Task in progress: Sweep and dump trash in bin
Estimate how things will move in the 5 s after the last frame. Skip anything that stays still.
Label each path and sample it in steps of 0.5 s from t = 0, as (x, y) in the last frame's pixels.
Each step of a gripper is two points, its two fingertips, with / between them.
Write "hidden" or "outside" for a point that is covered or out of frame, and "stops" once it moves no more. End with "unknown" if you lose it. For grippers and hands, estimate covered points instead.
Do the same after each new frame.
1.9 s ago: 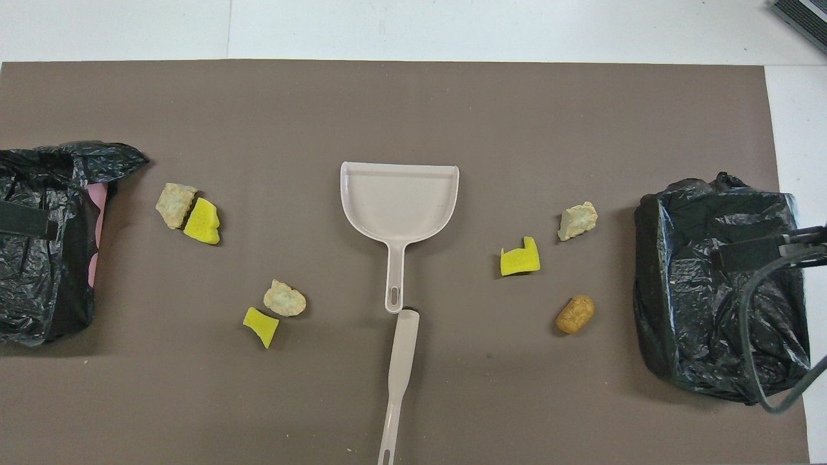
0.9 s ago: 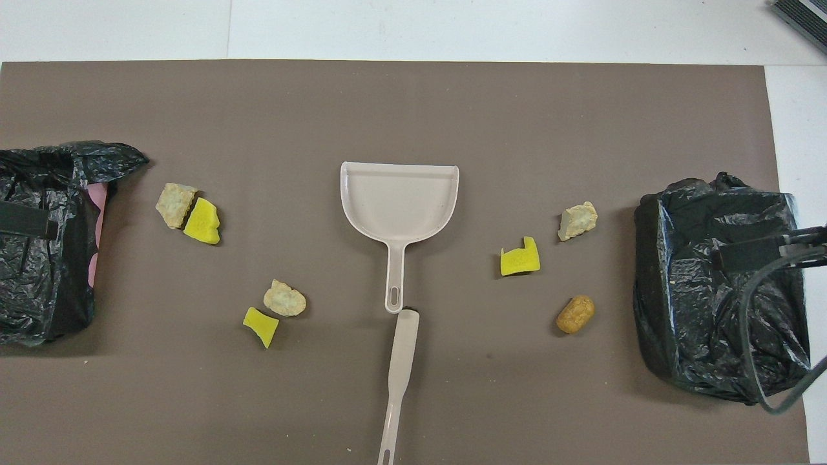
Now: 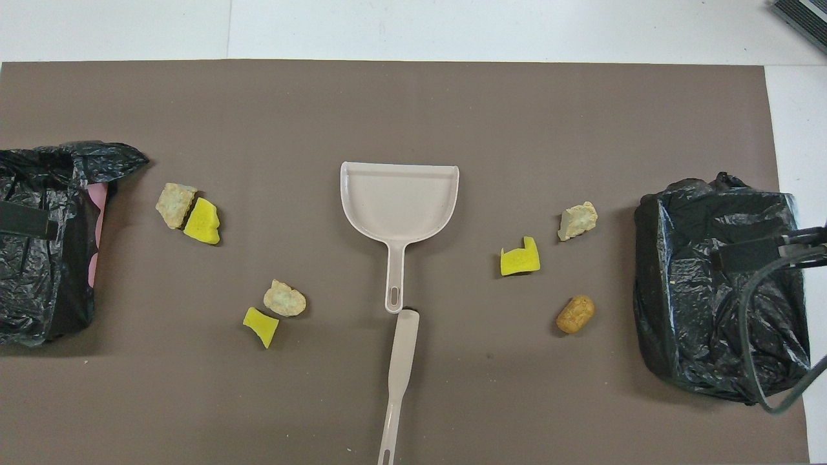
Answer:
robot's left gripper: (46, 230)/outside (52, 230)/outside (90, 236)/(15, 230) (155, 268)/(82, 251) (214, 330)/(154, 311) (264, 364)/(215, 341) (348, 396)/(300, 372) (404, 431)/(356, 410) (410, 427)/(366, 406) (399, 421)/(375, 411) (391, 418)/(379, 412)
robot's right gripper: (792, 250)/(718, 260) (792, 250)/(718, 260) (792, 250)/(718, 260) (760, 254)/(688, 267) (726, 224)/(658, 239) (660, 207)/(601, 220) (538, 223)/(485, 229) (478, 238)/(426, 243) (440, 247)/(389, 252) (431, 253)/(382, 256) (421, 262)/(377, 265)

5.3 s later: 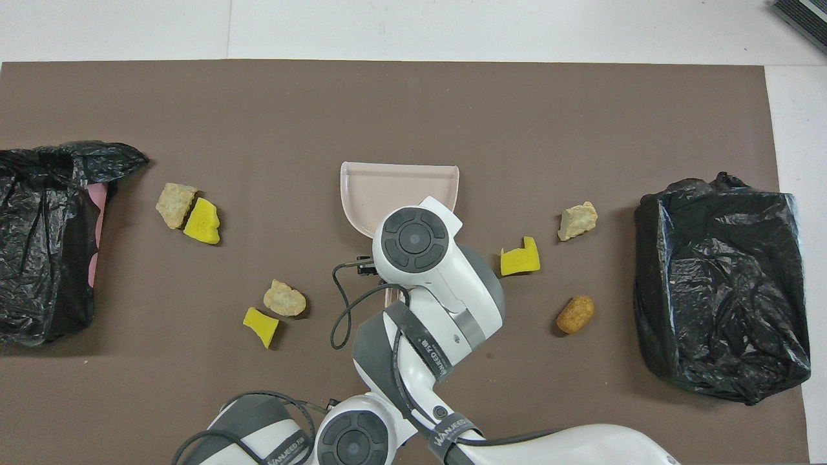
beige dustpan: (399, 211) (397, 211) (388, 208) (397, 199) (410, 226) (422, 255) (425, 266) stops
beige hand brush: hidden (325, 372) (268, 343) (191, 285) (141, 234) (134, 226) (167, 272) (221, 297) (264, 290) (314, 291) (373, 304)
beige stone-like lump: (176, 204) (176, 204) (176, 204) (176, 204) (176, 204) (183, 213) (213, 237) (263, 255) (299, 256) (346, 266) (399, 280)
yellow sponge piece: (203, 222) (203, 222) (203, 222) (203, 222) (203, 222) (210, 225) (239, 234) (288, 242) (328, 249) (376, 267) (424, 281)
robot's left gripper: (376, 418)/(363, 413) (324, 403)/(309, 401) (276, 379)/(261, 379) (186, 323)/(170, 321) (125, 262)/(110, 259) (124, 256)/(111, 253) (167, 310)/(153, 308) (221, 335)/(207, 334) (262, 311)/(249, 311) (310, 320)/(297, 317) (389, 344)/(376, 342)
robot's right gripper: (421, 265)/(381, 268) (413, 276)/(381, 278) (408, 275)/(392, 277) (450, 254)/(435, 263) (480, 244)/(475, 260) (499, 249)/(499, 266) (498, 252)/(499, 269) (501, 253)/(502, 269) stops

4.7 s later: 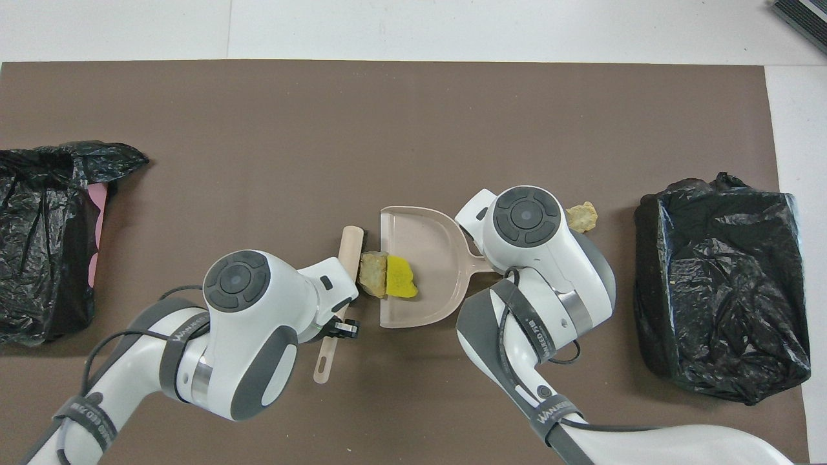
beige dustpan: (429, 265) (429, 265) (430, 265) (430, 264) (430, 264) (430, 264) (431, 263) (432, 263) (435, 261) (440, 256) (468, 230)
beige hand brush: (340, 298) (387, 309) (304, 327) (257, 365) (254, 384) (278, 359) (327, 327) (378, 329) (388, 328) (373, 335) (376, 368)
beige stone-like lump: (372, 274) (414, 283) (404, 282) (403, 282) (404, 282) (404, 282) (408, 282) (432, 283) (443, 281) (447, 276) (471, 251)
yellow sponge piece: (401, 278) (438, 283) (438, 283) (439, 282) (439, 282) (439, 282) (441, 281) (457, 278) (462, 281) (466, 279) (493, 255)
beige stone-like lump: hidden hidden (301, 307) (301, 307) (301, 307) (308, 302) (356, 266) (407, 254) (429, 246) (433, 240) (460, 213)
yellow sponge piece: hidden hidden hidden (267, 322) (267, 322) (282, 308) (337, 274) (401, 276) (427, 275) (429, 269) (455, 243)
robot's left gripper: (343, 330)/(330, 328) (394, 342)/(381, 341) (307, 354)/(292, 355) (267, 393)/(251, 398) (263, 415)/(248, 422) (300, 383)/(287, 390) (342, 352)/(329, 356) (374, 355)/(360, 353) (403, 361)/(390, 359) (379, 360)/(364, 363) (390, 403)/(376, 406)
robot's right gripper: (505, 256)/(506, 272) (506, 255)/(507, 271) (507, 254)/(508, 270) (507, 254)/(508, 270) (507, 252)/(508, 268) (507, 252)/(508, 268) (507, 252)/(508, 268) (508, 252)/(509, 268) (512, 250)/(513, 266) (517, 248)/(517, 264) (546, 223)/(545, 240)

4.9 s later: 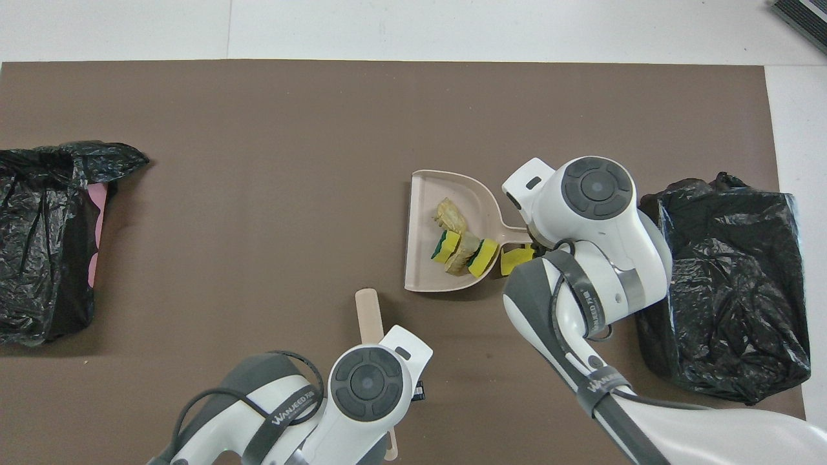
beige dustpan: (459, 232) (533, 208) (632, 220) (732, 263) (797, 289) (811, 300) (814, 307) (824, 301) (826, 284) (777, 219) (664, 167)
beige hand brush: (376, 367) (380, 379) (382, 384) stops
beige stone-like lump: (463, 253) (535, 235) (632, 251) (739, 295) (807, 323) (807, 334) (751, 346) (706, 355) (707, 355) (707, 355) hidden
yellow sponge piece: (483, 257) (561, 240) (665, 258) (773, 303) hidden hidden (785, 353) (745, 351) (746, 346) (746, 346) hidden
beige stone-like lump: (451, 216) (522, 191) (615, 201) (713, 245) (781, 270) (786, 287) (753, 301) (736, 302) (740, 294) (739, 292) hidden
yellow sponge piece: (446, 245) (518, 225) (613, 241) (717, 286) (787, 311) (785, 325) (740, 332) (706, 322) (706, 319) (706, 319) hidden
robot's left gripper: (389, 398)/(375, 400) (392, 419)/(378, 421) (394, 417)/(374, 419) (400, 385)/(350, 395) (352, 306)/(303, 325) (281, 259)/(228, 269) (206, 228)/(149, 221) (141, 212)/(79, 205) (109, 219)/(40, 221) (101, 231)/(30, 232) (93, 231)/(19, 231)
robot's right gripper: (538, 228)/(538, 244) (614, 206)/(612, 224) (735, 224)/(733, 244) outside outside outside outside outside outside outside (781, 193)/(769, 214)

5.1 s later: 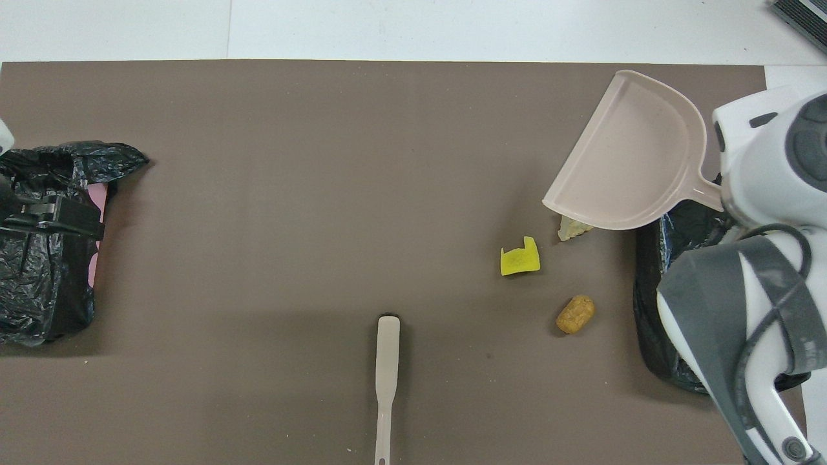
beige dustpan: (641, 160) (548, 137) (456, 150) (410, 168) (380, 182) stops
robot's left gripper: (94, 231)/(20, 231) (95, 231)/(21, 230) (96, 231)/(22, 230) (97, 231)/(22, 230) (98, 231)/(24, 231) (107, 232)/(35, 231) (155, 227)/(89, 222) (250, 234)/(194, 219) (329, 240)/(278, 227) (381, 245)/(331, 239) (405, 249)/(357, 245)
robot's right gripper: (746, 197)/(732, 217) (594, 208)/(575, 217) (466, 217)/(447, 217) (388, 240)/(370, 239) (379, 245)/(362, 243) (402, 244)/(373, 241) (428, 242)/(373, 237) (486, 311)/(420, 312) (479, 355)/(416, 357) (450, 414)/(394, 415) (418, 434)/(368, 429)

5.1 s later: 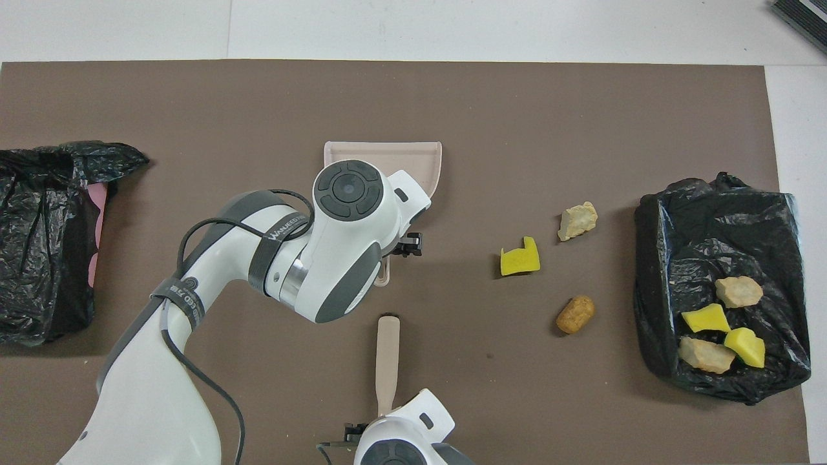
beige dustpan: (382, 187) (382, 187) (382, 187) (374, 172) (344, 156) (350, 186) (379, 248) (394, 280) (406, 297) (406, 307) (404, 306)
beige hand brush: (386, 381) (385, 381) (383, 382) (444, 389) (549, 376) (604, 351) (603, 342) (575, 331) (549, 320) (501, 334) (462, 342)
L-shaped yellow sponge piece: (521, 258) (521, 258) (521, 258) (521, 258) (521, 258) (521, 258) (521, 258) (521, 258) (509, 256) (463, 263) (423, 278)
brown oval nugget: (575, 314) (575, 314) (575, 314) (575, 314) (575, 314) (575, 314) (575, 314) (549, 309) (523, 301) (472, 317) (414, 338)
robot's left gripper: (403, 249)/(359, 246) (394, 250)/(371, 249) (391, 252)/(372, 251) (381, 238)/(365, 238) (318, 226)/(302, 220) (282, 238)/(272, 224) (292, 269)/(287, 253) (314, 309)/(311, 292) (332, 320)/(329, 303) (329, 325)/(327, 308) (327, 326)/(325, 309)
robot's right gripper: (416, 434)/(367, 430) (401, 432)/(375, 430) (388, 433)/(374, 432) (447, 449)/(432, 446) (548, 429)/(532, 425) (605, 397)/(589, 392) (617, 383)/(602, 379) (582, 375)/(568, 373) (561, 356)/(548, 357) (521, 374)/(508, 376) (478, 391)/(464, 394)

